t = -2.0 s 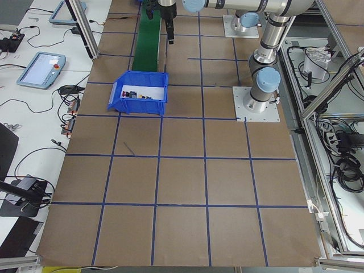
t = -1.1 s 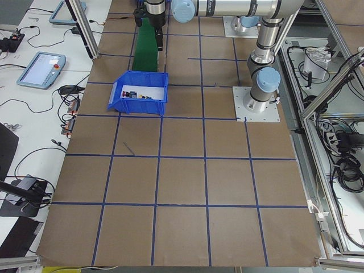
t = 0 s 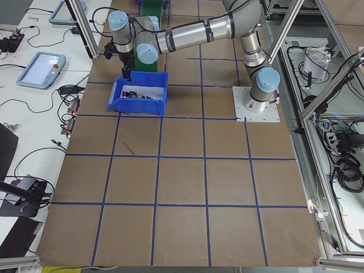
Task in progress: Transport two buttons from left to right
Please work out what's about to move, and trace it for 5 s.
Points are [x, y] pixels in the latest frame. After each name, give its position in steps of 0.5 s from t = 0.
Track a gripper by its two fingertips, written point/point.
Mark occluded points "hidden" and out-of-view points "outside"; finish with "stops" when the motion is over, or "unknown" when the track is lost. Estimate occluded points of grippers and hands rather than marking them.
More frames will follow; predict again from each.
red-capped push button: [129, 94] [129, 94] [129, 94] [129, 94] [129, 93] [127, 88] [128, 80] [133, 63] [138, 47] [140, 47] [141, 48]
robot's left gripper: [130, 81]/[134, 69] [130, 89]/[133, 77] [133, 94]/[135, 86] [134, 98]/[136, 89] [135, 100]/[137, 91] [135, 98]/[136, 92] [132, 84]/[133, 79] [138, 62]/[138, 58] [144, 51]/[144, 47] [147, 48]/[147, 45] [146, 51]/[146, 48]

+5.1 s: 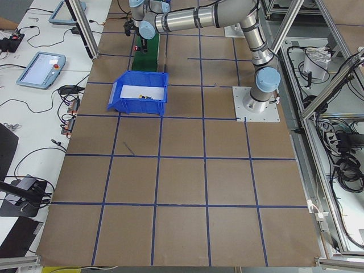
red-capped push button: [141, 48] hidden hidden hidden hidden hidden hidden hidden hidden hidden [144, 37]
robot's left gripper: [146, 52]/[146, 49] [146, 54]/[145, 46] [139, 56]/[139, 46] [130, 76]/[132, 64] [136, 86]/[140, 74] [141, 91]/[145, 80] [144, 95]/[147, 86] [145, 99]/[148, 90] [145, 100]/[148, 91] stops
robot's right gripper: outside outside outside outside outside outside [168, 2]/outside [161, 16]/[161, 8] [151, 28]/[151, 20] [145, 35]/[145, 27] [148, 39]/[148, 32]

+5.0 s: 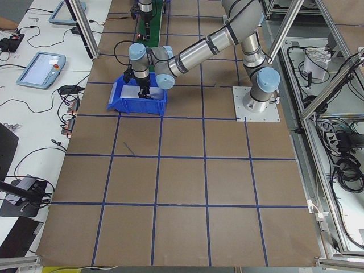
yellow-capped push button: [146, 98] [146, 91] [146, 84] [146, 74] [146, 62] [147, 52] [146, 52] [144, 53] stops
robot's left gripper: [145, 102]/[148, 94] [145, 99]/[146, 95] [145, 89]/[146, 85] [144, 75]/[145, 70] [145, 60]/[145, 56] [147, 54]/[147, 51] [146, 54]/[146, 50] [142, 56]/[142, 53] [141, 58]/[141, 53] [142, 55]/[141, 44] [148, 49]/[148, 38]
robot's right gripper: [148, 39]/[148, 32] [150, 39]/[150, 36] [147, 31]/[147, 28] [149, 9]/[149, 6] outside outside outside outside outside outside outside

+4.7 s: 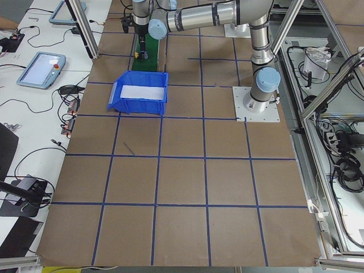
yellow-capped push button: [141, 55] [141, 54] [142, 53] [142, 51] [142, 50] [142, 48] [142, 47] [143, 46] [143, 45] stops
robot's left gripper: [143, 53]/[142, 42] [153, 48]/[153, 36] [164, 47]/[163, 35] [164, 53]/[163, 41] [162, 59]/[160, 48] [163, 59]/[161, 47] [163, 59]/[161, 48] [163, 60]/[161, 48] [163, 60]/[161, 48] [162, 59]/[160, 47] [164, 56]/[162, 44]
robot's right gripper: outside outside outside outside outside outside outside [140, 3]/outside [141, 19]/[142, 12] [147, 32]/[149, 25] [151, 38]/[152, 31]

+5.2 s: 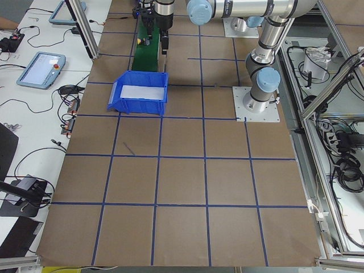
yellow-capped push button: [143, 42] [143, 41] [144, 39] [144, 34] [145, 14] [145, 4] hidden hidden hidden hidden hidden
robot's left gripper: [164, 54]/[162, 42] [166, 55]/[164, 44] [167, 55]/[165, 44] [168, 55]/[166, 43] [168, 55]/[166, 43] [170, 53]/[168, 41] [172, 52]/[170, 40] [173, 54]/[170, 42] stops
robot's right gripper: [151, 40]/[152, 32] [149, 42]/[150, 34] [147, 42]/[148, 35] [147, 38]/[147, 36] [146, 21]/[146, 18] outside outside outside outside outside outside

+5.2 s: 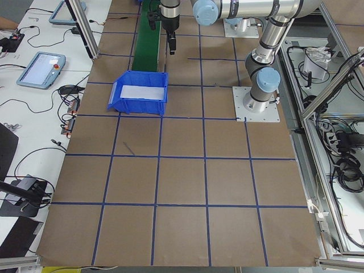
robot's left gripper: [172, 55]/[170, 42] [172, 55]/[170, 42] [173, 55]/[171, 43] [177, 59]/[176, 47] [175, 52]/[174, 40] [178, 50]/[178, 37] [177, 53]/[177, 40] [167, 50]/[167, 38] [164, 49]/[164, 36] stops

